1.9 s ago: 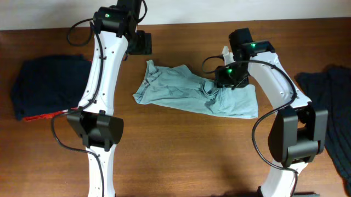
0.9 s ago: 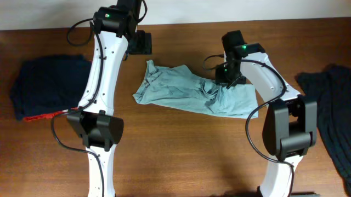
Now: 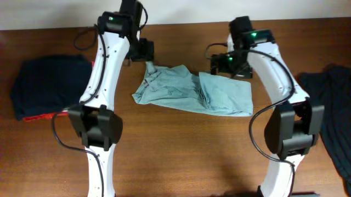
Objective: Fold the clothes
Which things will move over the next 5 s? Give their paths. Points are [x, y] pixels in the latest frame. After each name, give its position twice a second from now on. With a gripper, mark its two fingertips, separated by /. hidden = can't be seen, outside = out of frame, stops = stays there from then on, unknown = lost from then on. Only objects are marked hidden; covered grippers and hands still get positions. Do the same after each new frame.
light blue shirt: [195, 92] [195, 92] [194, 92] [186, 91] [179, 89] [180, 88] [193, 91] [200, 93] [203, 94] stops
robot's left gripper: [122, 59]/[149, 58] [132, 74]/[154, 77] [143, 81]/[156, 86] [144, 85]/[144, 85] [135, 74]/[136, 74] [148, 66]/[148, 66] [181, 67]/[181, 67] [196, 67]/[196, 67] [216, 73]/[237, 91] [189, 47]/[213, 58] [166, 49]/[191, 56]
robot's right gripper: [211, 73]/[235, 76] [227, 77]/[251, 80] [240, 68]/[267, 72] [248, 68]/[275, 73] [239, 85]/[239, 85] [225, 100]/[225, 100] [222, 104]/[223, 104] [251, 54]/[263, 61] [266, 53]/[278, 61] [263, 62]/[276, 69] [223, 88]/[235, 89]

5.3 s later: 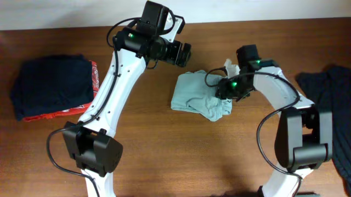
light blue shirt: [203, 95] [209, 96] [211, 97] [211, 97] [211, 97] [211, 97] [211, 97] [212, 97] [220, 96] [201, 83] [158, 68]
robot's left gripper: [164, 48]/[190, 56] [163, 49]/[188, 57] [161, 50]/[186, 58] [159, 54]/[185, 61] [164, 62]/[187, 72] [172, 86]/[192, 93] [177, 93]/[194, 98] [189, 90]/[204, 92] [207, 92]/[208, 92] [184, 84]/[185, 84] [138, 61]/[139, 61]
robot's right gripper: [216, 95]/[225, 95] [230, 97]/[230, 97] [226, 93]/[246, 96] [229, 86]/[250, 89] [230, 88]/[251, 91] [234, 82]/[256, 86] [236, 74]/[258, 78] [237, 71]/[259, 74] [237, 71]/[259, 75] [241, 67]/[265, 70] [242, 69]/[266, 72]

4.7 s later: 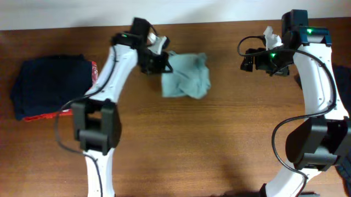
light blue shirt: [186, 75] [139, 63] [101, 62] [62, 65] [52, 82] [51, 90] stops
robot's left gripper: [169, 69]/[170, 69] [124, 58]/[125, 58] [83, 62]/[84, 61] [36, 66]/[37, 65] [29, 88]/[32, 85] [7, 102]/[32, 81] [63, 73]/[67, 72] [64, 68]/[64, 68] [66, 66]/[66, 66] [34, 37]/[63, 30] [70, 27]/[102, 26]
robot's right gripper: [242, 68]/[266, 71] [242, 71]/[266, 74] [242, 72]/[266, 76] [242, 72]/[266, 76] [242, 74]/[266, 78] [242, 75]/[266, 78] [242, 75]/[266, 78] [242, 74]/[266, 77] [242, 73]/[266, 77] [254, 48]/[282, 51] [281, 45]/[319, 47]

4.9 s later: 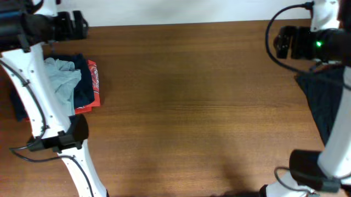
robot's left gripper: [60, 29]/[92, 26] [82, 21]/[116, 22] [80, 20]/[116, 21] [80, 20]/[116, 21] [80, 20]/[116, 21] [80, 20]/[116, 22] [80, 20]/[116, 21] [80, 20]/[116, 21] [80, 20]/[116, 21] [80, 20]/[116, 21] [88, 1]/[123, 4]
robot's right gripper: [275, 44]/[311, 45] [298, 58]/[344, 59] [296, 55]/[340, 56] [290, 74]/[332, 75] [292, 114]/[338, 112] [261, 102]/[296, 97] [251, 115]/[282, 110] [238, 122]/[266, 116] stops

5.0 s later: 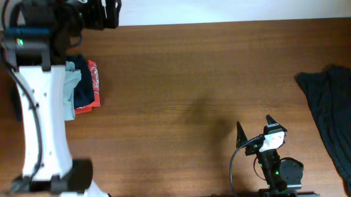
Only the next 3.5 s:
robot's left gripper: [88, 1]/[123, 4] [96, 43]/[129, 51] [95, 98]/[127, 104] [95, 117]/[126, 121] [95, 124]/[126, 128] stops

